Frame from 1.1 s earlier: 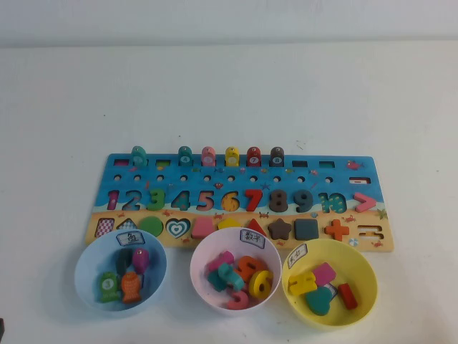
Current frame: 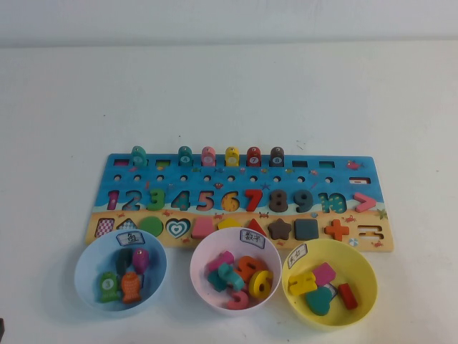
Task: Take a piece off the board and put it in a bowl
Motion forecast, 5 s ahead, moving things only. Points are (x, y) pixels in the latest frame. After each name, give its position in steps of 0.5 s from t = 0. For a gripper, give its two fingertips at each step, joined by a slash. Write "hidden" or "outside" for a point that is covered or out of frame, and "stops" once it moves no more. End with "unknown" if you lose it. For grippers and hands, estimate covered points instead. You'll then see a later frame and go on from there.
robot's right gripper: outside outside outside (449, 159)/(449, 159) (338, 161)/(338, 161) (312, 180)/(312, 180) (305, 199)/(317, 196) (301, 198)/(323, 195) (298, 207)/(320, 203) (295, 202)/(317, 198) (293, 200)/(315, 196)

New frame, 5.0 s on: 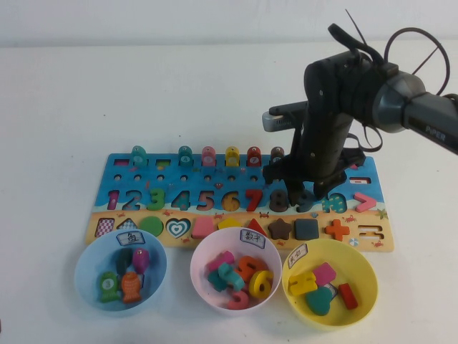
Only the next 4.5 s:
dark blue number 9 piece: (303, 201) (303, 196) (293, 175) (261, 180) (249, 210) (238, 241) (236, 247) stops
light teal number 2 piece: (230, 276) (230, 276) (230, 276) (230, 278) (229, 287) (228, 296) stops
robot's right gripper: (293, 200)/(315, 196) (298, 203)/(315, 200) (293, 175)/(309, 171) (239, 195)/(254, 187) (221, 263)/(239, 239) (249, 228)/(254, 223) (363, 266)/(363, 266) outside outside outside

